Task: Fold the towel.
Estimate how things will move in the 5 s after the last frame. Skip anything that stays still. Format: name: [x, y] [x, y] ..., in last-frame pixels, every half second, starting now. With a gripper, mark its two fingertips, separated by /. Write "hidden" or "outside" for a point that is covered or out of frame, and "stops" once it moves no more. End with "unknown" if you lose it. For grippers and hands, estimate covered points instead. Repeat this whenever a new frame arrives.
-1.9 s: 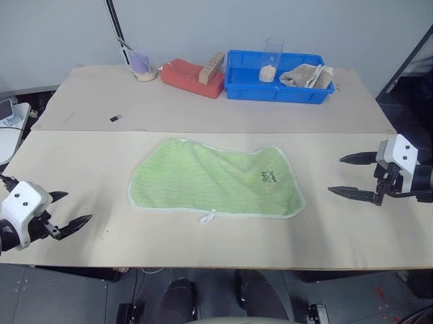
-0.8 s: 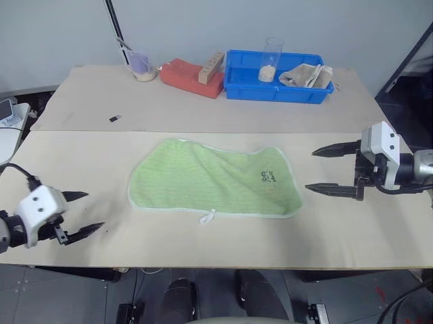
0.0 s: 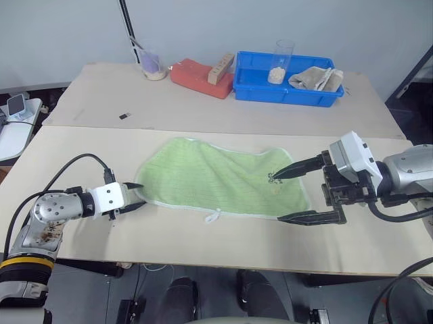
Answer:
green towel: [221, 180] [221, 180] [219, 181] [217, 183] [216, 185] [216, 188] [215, 190] [216, 192] [217, 182] stops
left gripper: [143, 186]/[147, 202] [145, 197]/[147, 201] [139, 200]/[141, 204] [133, 203]/[135, 207] [129, 207]/[131, 211] [126, 212]/[128, 216] [122, 218]/[124, 222] [125, 202]/[128, 206] [134, 163]/[137, 166] [140, 161]/[144, 168] [166, 164]/[168, 182]
right gripper: [272, 178]/[277, 219] [277, 176]/[279, 215] [284, 188]/[286, 214] [291, 201]/[293, 213] [296, 207]/[298, 213] [303, 210]/[303, 215] [310, 212]/[308, 218] [313, 203]/[310, 208] [299, 168]/[296, 171] [298, 161]/[293, 168] [294, 170]/[292, 177]

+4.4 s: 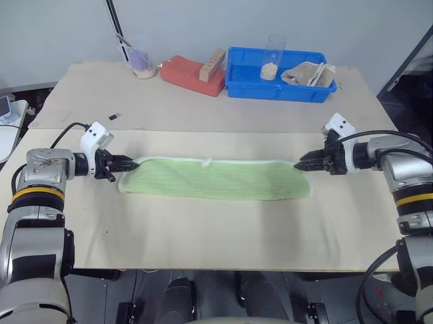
left gripper: [135, 160]/[139, 165] [161, 163]/[163, 179] [187, 167]/[187, 194] [208, 170]/[206, 207] [209, 170]/[208, 206] [205, 170]/[207, 205] [192, 169]/[199, 202] [180, 168]/[192, 200] [171, 173]/[180, 194] [161, 178]/[165, 186] [154, 178]/[158, 181]
right gripper: [299, 159]/[294, 166] [295, 168]/[292, 175] [290, 178]/[290, 184] [289, 182]/[290, 188] [297, 179]/[298, 184] [291, 178]/[291, 183] [259, 180]/[257, 185] [227, 182]/[223, 188] [227, 172]/[222, 193] [225, 163]/[226, 196] [232, 155]/[234, 190]

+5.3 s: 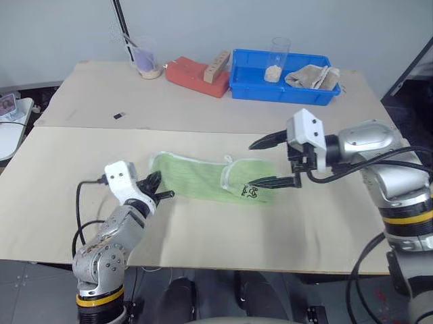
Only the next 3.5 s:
green towel: [214, 179] [227, 180] [239, 181] [244, 181] [248, 181] [255, 159] [278, 146] [281, 147]
left gripper: [158, 171]/[161, 175] [186, 166]/[191, 181] [215, 160]/[222, 187] [211, 157]/[218, 192] [185, 161]/[193, 200] [186, 147]/[195, 188] [189, 138]/[200, 177] [118, 152]/[139, 180]
right gripper: [248, 148]/[248, 184] [268, 150]/[260, 182] [287, 153]/[273, 179] [283, 155]/[267, 173] [261, 178]/[257, 176] [274, 148]/[271, 146] [298, 146]/[295, 143] [317, 135]/[300, 160]

